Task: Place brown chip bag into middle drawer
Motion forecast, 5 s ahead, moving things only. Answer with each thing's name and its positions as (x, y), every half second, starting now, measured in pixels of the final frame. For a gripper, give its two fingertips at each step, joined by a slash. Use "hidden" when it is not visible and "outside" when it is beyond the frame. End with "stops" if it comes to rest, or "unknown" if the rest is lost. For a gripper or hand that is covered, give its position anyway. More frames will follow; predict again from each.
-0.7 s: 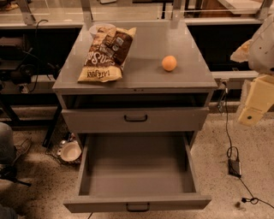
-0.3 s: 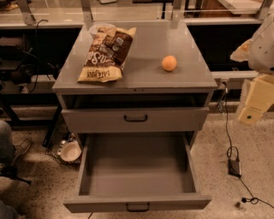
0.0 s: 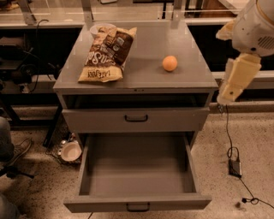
brown chip bag: (107, 54) (107, 54) (107, 54) (107, 54) (107, 54) (107, 54) (107, 54) (106, 54) (109, 53) (117, 50) (135, 47)
robot gripper: (222, 102)/(217, 36) (184, 79)/(173, 20) (168, 72)/(153, 16) (159, 71)/(143, 15) (146, 65)/(128, 12) (133, 61)/(112, 11) (120, 60)/(98, 13) (110, 57)/(94, 28) (108, 51)/(99, 36) (115, 44)/(111, 37) (132, 39)/(129, 32)

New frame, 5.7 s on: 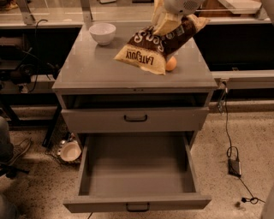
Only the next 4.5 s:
brown chip bag: (160, 45) (170, 73) (161, 112) (150, 143) (151, 150) (149, 158) (146, 164) (145, 165) (146, 170) (148, 175)
robot gripper: (155, 34)/(153, 27) (164, 61)/(161, 53) (155, 99)/(152, 93) (144, 131)/(142, 125) (144, 138)/(142, 132) (142, 147)/(141, 141) (140, 154)/(139, 149) (139, 156)/(138, 152) (137, 160)/(140, 151) (137, 163)/(143, 150)

